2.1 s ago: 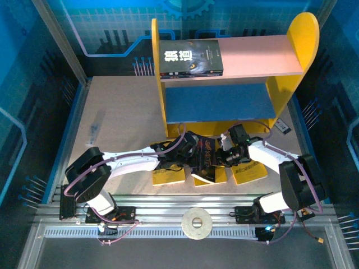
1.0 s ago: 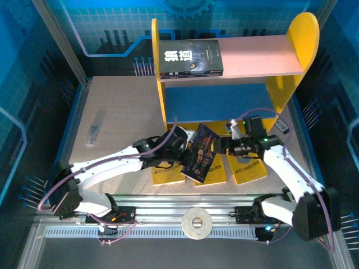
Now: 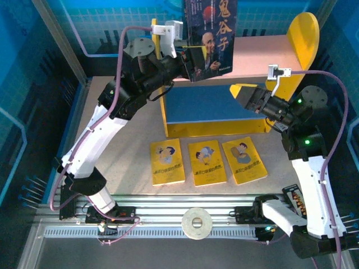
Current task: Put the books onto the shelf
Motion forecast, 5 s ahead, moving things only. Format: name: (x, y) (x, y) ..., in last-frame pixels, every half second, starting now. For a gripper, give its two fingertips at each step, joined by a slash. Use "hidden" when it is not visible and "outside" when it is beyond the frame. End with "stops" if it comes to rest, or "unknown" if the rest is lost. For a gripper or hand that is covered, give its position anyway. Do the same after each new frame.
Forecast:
dark blue book with portrait: (211, 31) (213, 26) (215, 20) (216, 18) (209, 23) (195, 40) (188, 66) (184, 77) (181, 78) (177, 79) (178, 75)
robot's left gripper: (201, 48)/(204, 48) (202, 25)/(205, 24) (207, 29)/(209, 29) (209, 30)/(211, 30) (205, 29)/(209, 29) (178, 50)/(191, 51) (147, 74)/(161, 81) (157, 87)/(167, 93) (161, 95)/(163, 97) (157, 90)/(159, 91) (158, 77)/(160, 78)
robot's right gripper: (232, 87)/(236, 86) (221, 70)/(222, 71) (222, 59)/(220, 58) (220, 51)/(218, 51) (218, 51)/(217, 50) (210, 68)/(210, 67) (211, 92)/(211, 91) (207, 108)/(206, 106) (207, 112)/(207, 111) (207, 104)/(208, 99) (201, 96)/(203, 93)

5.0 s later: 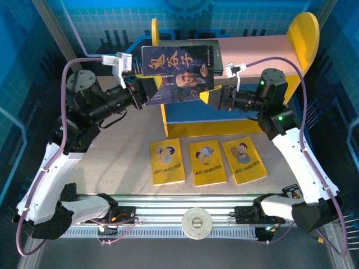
dark blue book with portrait: (178, 75) (179, 65) (199, 43) (195, 44) (192, 45) (192, 46) (191, 46) (193, 51) (193, 53) stops
robot's left gripper: (158, 77)/(160, 78) (155, 70)/(160, 72) (136, 71)/(147, 74) (133, 77)/(145, 79) (133, 78)/(146, 80) (133, 79)/(146, 81) (134, 79)/(147, 81) (132, 80)/(145, 82) stops
robot's right gripper: (201, 95)/(203, 93) (208, 85)/(208, 84) (223, 65)/(223, 65) (219, 62)/(219, 63) (217, 62)/(218, 63) (217, 62)/(218, 62) (214, 62)/(215, 63) (212, 60)/(216, 61) (213, 63)/(219, 62) (215, 66)/(223, 65) (217, 66)/(226, 66)

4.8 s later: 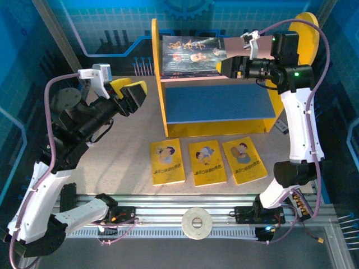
robot's left gripper: (130, 80)/(144, 82) (130, 80)/(144, 82) (145, 82)/(157, 81) (154, 80)/(166, 78) (168, 78)/(180, 76) (171, 76)/(183, 75) (172, 76)/(184, 74) (172, 75)/(184, 73) stops
robot's right gripper: (217, 67)/(225, 66) (217, 66)/(226, 65) (217, 65)/(227, 64) (222, 61)/(231, 61) (221, 59)/(229, 59) (218, 60)/(226, 59) (217, 60)/(225, 59) (217, 59)/(224, 58) (216, 58)/(223, 58) stops

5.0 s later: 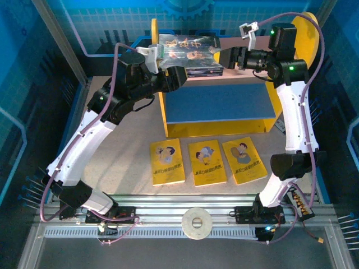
robot's left gripper: (172, 73)/(185, 72) (172, 73)/(185, 72) (162, 68)/(177, 67) (139, 65)/(155, 64) (139, 69)/(155, 68) (139, 70)/(155, 69) (128, 86)/(146, 86) (128, 134)/(143, 132) (131, 161)/(144, 157) (138, 169)/(151, 165) (143, 170)/(155, 166)
robot's right gripper: (214, 57)/(222, 56) (214, 56)/(222, 56) (215, 53)/(223, 53) (218, 52)/(225, 52) (214, 53)/(221, 54) (213, 53)/(221, 53) (234, 55)/(243, 55) (226, 123)/(237, 120) (201, 158)/(213, 155) (186, 159)/(195, 157) (179, 161)/(185, 160)

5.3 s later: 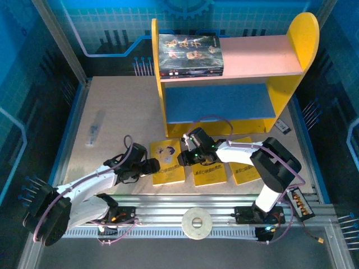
yellow cartoon book: (167, 162) (166, 162) (162, 163) (159, 160) (161, 161) (163, 158) (174, 145) (191, 127) (199, 121) (208, 114) (215, 116)
robot's left gripper: (144, 170)/(157, 166) (147, 169)/(159, 166) (148, 169)/(159, 165) (149, 163)/(160, 159) (151, 163)/(157, 162) (154, 161)/(156, 160) (169, 149)/(171, 149) (184, 131)/(186, 130) (195, 122)/(198, 122) (203, 119)/(205, 119) (209, 121)/(211, 121)
robot's right gripper: (179, 161)/(185, 159) (180, 162)/(182, 162) (175, 163)/(177, 162) (172, 165)/(173, 164) (172, 166)/(176, 165) (174, 161)/(181, 158) (200, 144)/(209, 141) (211, 148)/(218, 150) (215, 150)/(220, 153) (214, 145)/(219, 149) (216, 140)/(219, 143)

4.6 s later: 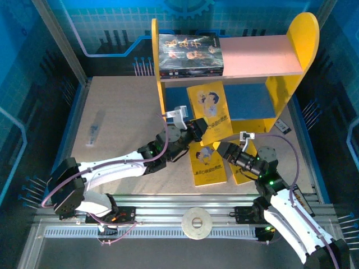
yellow cartoon book: (210, 113) (215, 116) (215, 116) (214, 117) (207, 125) (204, 131) (199, 137) (197, 137) (197, 134) (196, 132) (196, 130)
robot's left gripper: (204, 118)/(206, 118) (209, 121)/(211, 120) (207, 121)/(209, 121) (196, 123)/(205, 121) (167, 130)/(178, 127) (168, 138)/(178, 136) (174, 136)/(181, 135) (177, 132)/(179, 132) (176, 134)/(177, 134) (176, 128)/(177, 128) (175, 127)/(177, 127)
robot's right gripper: (215, 143)/(219, 147) (216, 139)/(219, 142) (218, 137)/(218, 138) (223, 136)/(224, 136) (220, 143)/(221, 143) (219, 149)/(219, 148) (215, 154)/(215, 153) (215, 152)/(216, 151) (213, 152)/(217, 152) (209, 154)/(213, 156) (207, 150)/(208, 151)

